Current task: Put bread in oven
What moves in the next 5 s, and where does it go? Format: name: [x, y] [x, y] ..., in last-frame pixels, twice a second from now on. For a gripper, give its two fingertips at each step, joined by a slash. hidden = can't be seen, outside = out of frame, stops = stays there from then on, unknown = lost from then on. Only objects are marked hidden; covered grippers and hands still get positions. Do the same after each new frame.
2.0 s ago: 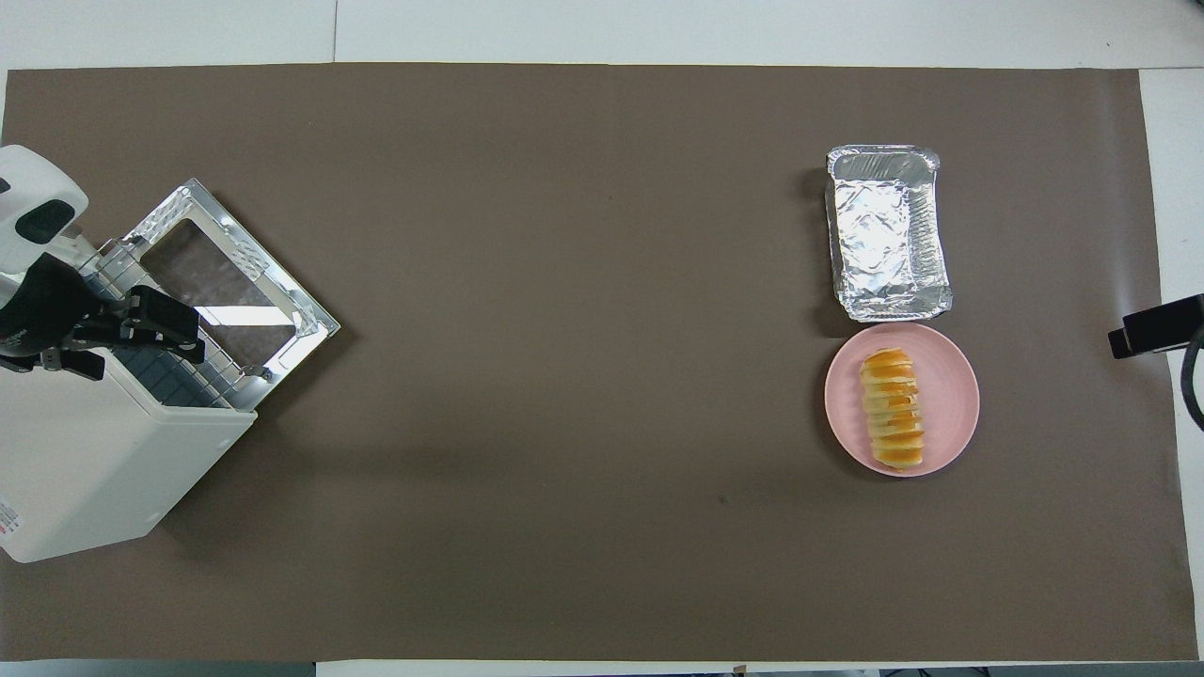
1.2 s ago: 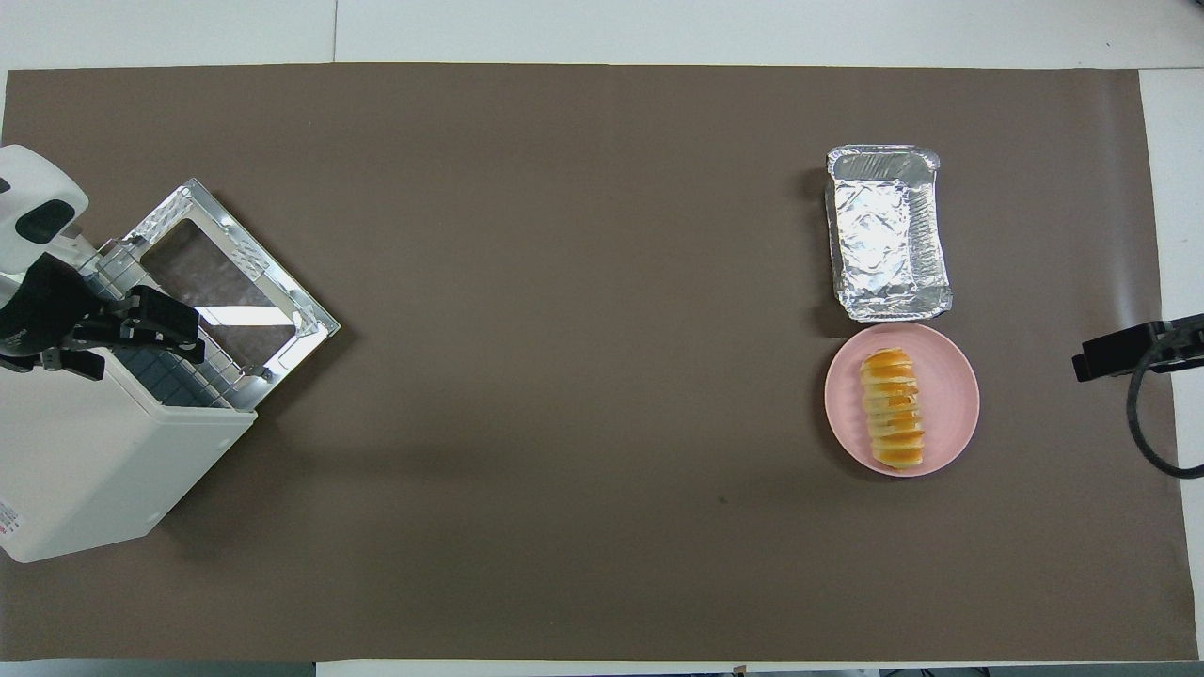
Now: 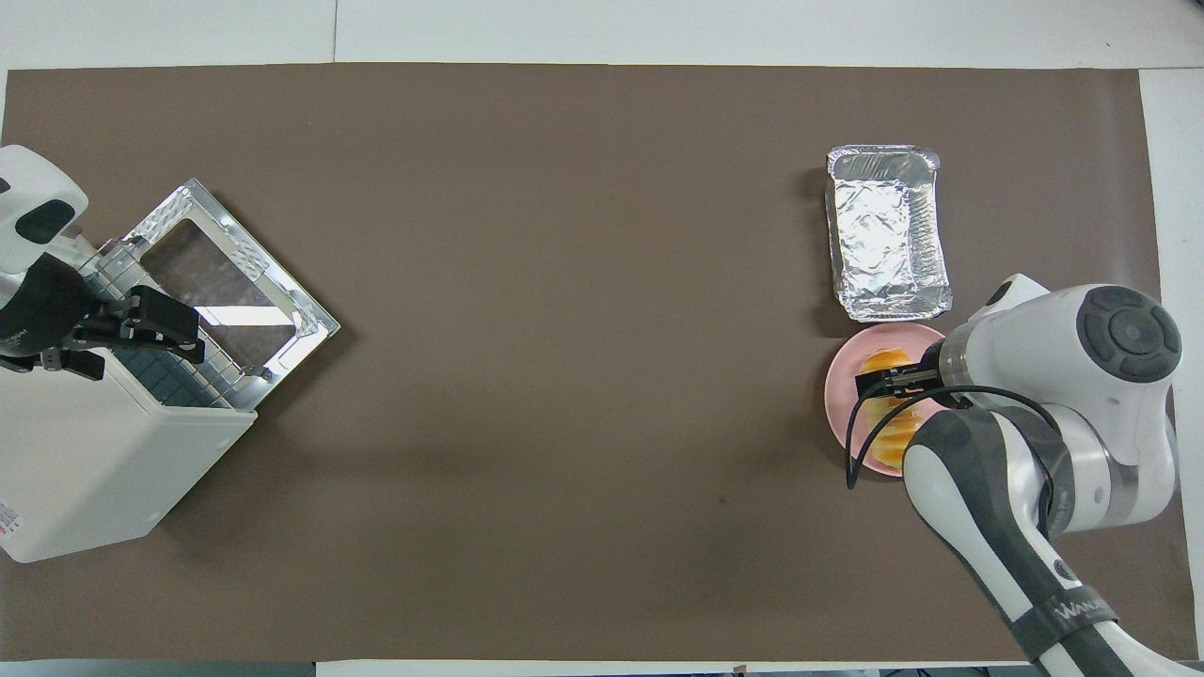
ridged golden bread roll: [892, 408] [892, 408] [892, 408] [889, 406] [914, 382] [940, 305] [925, 244] [899, 206] [875, 220] stops
robot's right gripper: [937, 381]/[866, 389] [917, 388]/[852, 399] [910, 388]/[856, 400] [886, 390]/[877, 392] [905, 376]/[899, 377] [946, 280]/[938, 281] [925, 221]/[918, 222] [895, 186]/[888, 188] [875, 208]/[869, 209] [926, 208]/[876, 217] [983, 202]/[917, 219]

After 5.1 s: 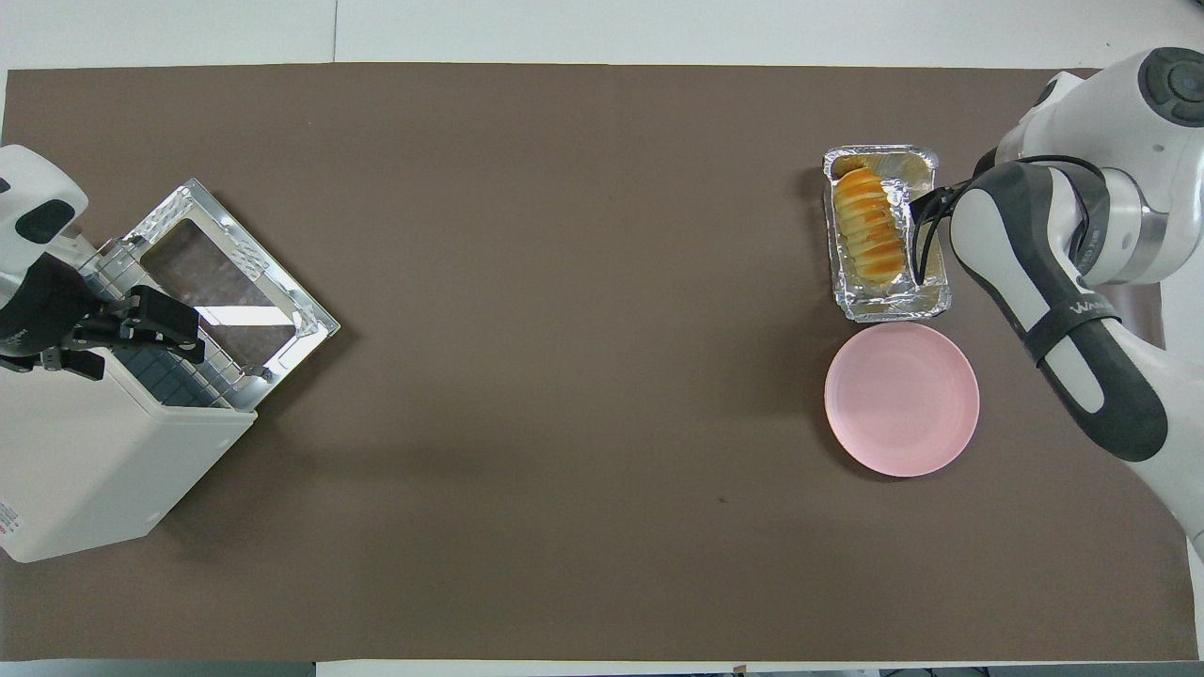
ridged golden bread roll: [869, 226] [869, 226] [870, 227] [871, 231] [762, 241] [601, 273] [549, 312] stops
aluminium foil tray: [888, 231] [888, 231] [888, 233] [888, 236] [770, 247] [603, 282] [549, 324] stops
robot's right gripper: [982, 204]/[917, 220] [951, 225]/[911, 236] [928, 231]/[927, 231] [939, 223]/[938, 223] [821, 234]/[819, 234] [654, 278]/[653, 278] [600, 320]/[599, 320] [616, 326]/[590, 327] [747, 294]/[675, 291] [972, 256]/[898, 265] [1123, 324]/[1033, 344]

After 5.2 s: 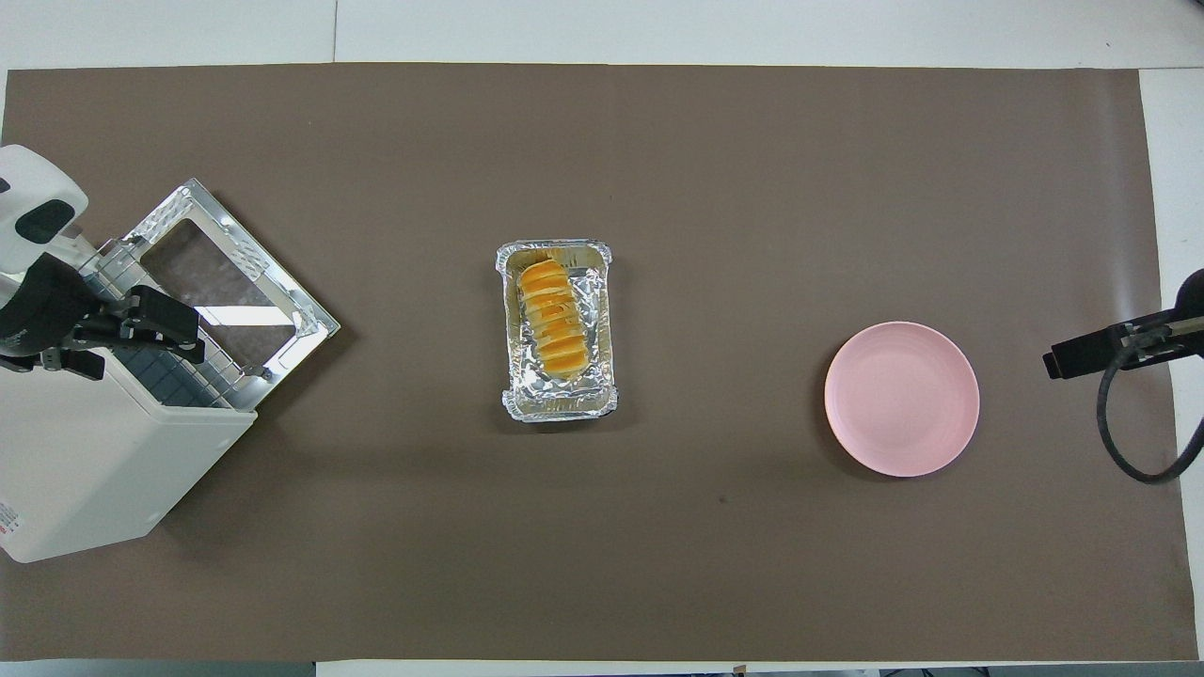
ridged golden bread roll: [553, 318] [553, 318] [553, 318] [553, 318] [553, 318] [553, 318] [548, 318] [432, 294] [252, 256] [151, 287] [137, 313]
aluminium foil tray: [557, 329] [557, 329] [557, 329] [557, 329] [557, 329] [557, 329] [550, 332] [430, 307] [246, 268] [147, 298] [133, 318]
robot's left gripper: [194, 351]/[98, 368] [218, 318]/[124, 337] [412, 277]/[325, 293] [612, 293]/[536, 302] [637, 329]/[572, 333] [629, 339]/[585, 341] [611, 353]/[605, 353] [532, 312]/[530, 313] [315, 239]/[314, 240] [217, 270]/[216, 271] [202, 299]/[201, 300]
robot's right gripper: [1150, 345]/[1056, 366] outside/[1108, 366] outside/[1112, 349] outside/[1118, 340] stops

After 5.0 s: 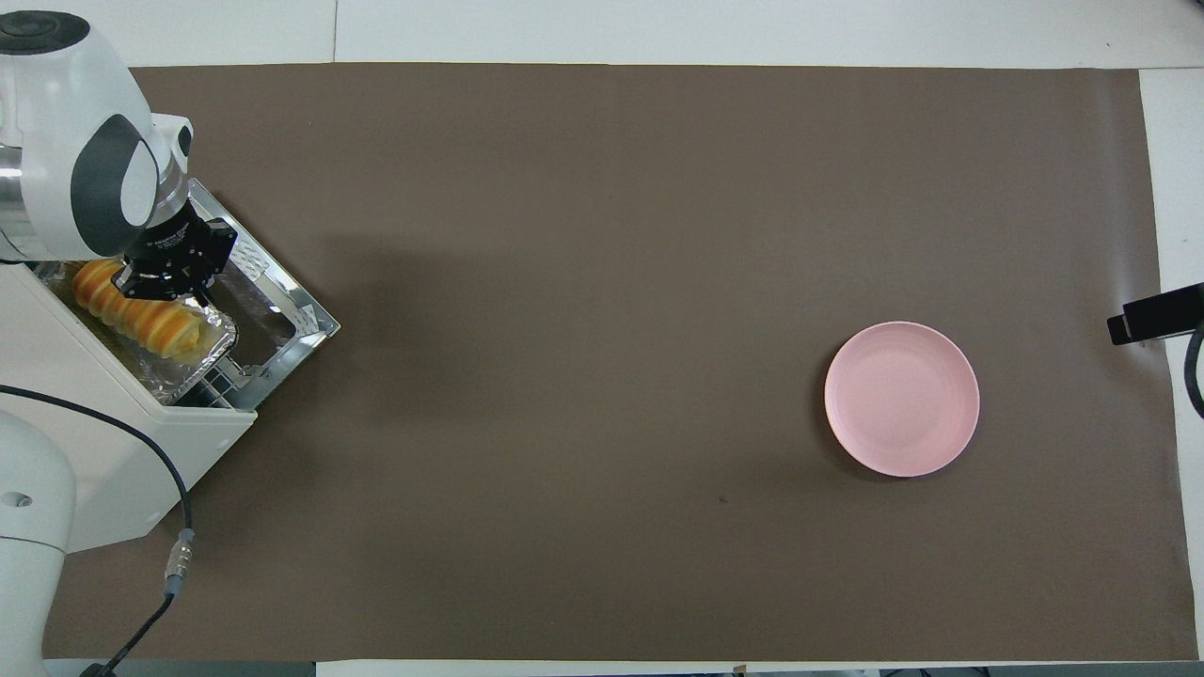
ridged golden bread roll: [137, 312] [120, 328] [121, 337] stops
robot's left gripper: [202, 298]/[201, 299] [179, 316]/[178, 317] [176, 331]/[174, 332] [171, 270]/[113, 306] [157, 230]/[78, 275] [116, 220]/[24, 264] [70, 236]/outside [54, 282]/outside [83, 294]/outside [54, 319]/outside [102, 342]/outside

